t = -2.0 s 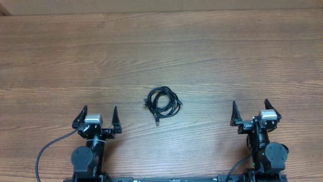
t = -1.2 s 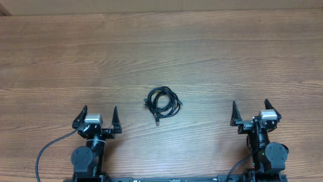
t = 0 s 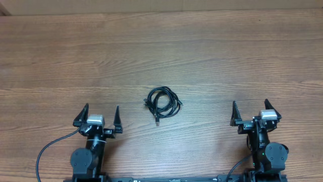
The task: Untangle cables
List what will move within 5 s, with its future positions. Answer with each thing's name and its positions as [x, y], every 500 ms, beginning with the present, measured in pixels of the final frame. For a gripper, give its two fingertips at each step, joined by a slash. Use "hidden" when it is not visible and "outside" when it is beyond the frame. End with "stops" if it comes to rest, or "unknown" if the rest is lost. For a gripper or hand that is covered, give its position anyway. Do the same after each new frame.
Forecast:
tangled black cable bundle: [163, 104] [163, 104] [163, 104] [163, 104] [163, 104] [163, 104] [163, 104] [168, 98] [152, 80] [152, 73] [150, 75]
robot's left gripper: [89, 104]/[117, 106] [85, 97]/[118, 106] [74, 84]/[110, 93] [112, 71]/[137, 73] [130, 81]/[153, 79] [142, 85]/[156, 85] [148, 92]/[159, 94] [153, 91]/[153, 91] [150, 62]/[150, 62] [158, 60]/[159, 60] [148, 57]/[152, 55]

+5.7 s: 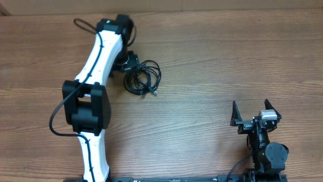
tangled black cable bundle: [142, 78] [142, 79] [131, 71] [141, 68] [156, 68] [158, 69] [157, 71] [162, 68] [175, 72] [186, 79] [183, 86]
robot's left gripper: [115, 77]/[134, 73] [131, 87]/[133, 87] [128, 64]/[129, 64] [150, 45]/[150, 45] [161, 53]/[161, 53] [148, 55]/[149, 55] [159, 59]/[159, 59] [158, 56]/[159, 56] [175, 56]/[175, 56] [186, 54]/[186, 54] [151, 54]/[152, 54]
robot's right gripper: [236, 102]/[264, 100] [236, 102]/[264, 100] [236, 102]/[264, 100] [236, 102]/[264, 100] [236, 102]/[264, 100] [233, 102]/[262, 99] [213, 126]/[235, 102] [231, 79]/[252, 71] [206, 70]/[215, 75] [194, 75]/[204, 79] [198, 78]/[198, 78]

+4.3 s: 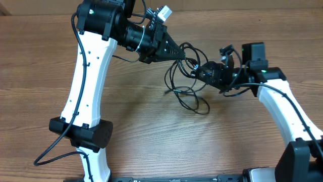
tangled black cable bundle: [187, 77] [184, 83] [181, 90] [180, 91] [183, 86] [182, 87] [183, 88] [182, 88] [179, 86] [161, 77] [150, 76]
robot's left gripper: [184, 55]/[184, 55] [175, 53]/[175, 53] [129, 51]/[131, 50] [126, 53]/[140, 49] [127, 55]/[154, 49] [147, 59]/[172, 56] [153, 69]/[178, 68] [172, 79]/[188, 80] [176, 84]/[177, 84] [148, 56]/[148, 56] [136, 60]/[136, 60]
robot's right gripper: [192, 74]/[206, 81] [198, 78]/[198, 78] [205, 65]/[205, 65] [210, 64]/[210, 64] [210, 43]/[210, 43] [203, 38]/[203, 38] [201, 40]/[201, 40] [197, 44]/[197, 44] [188, 50]/[188, 50] [209, 50]/[211, 59] [195, 54]/[203, 70]

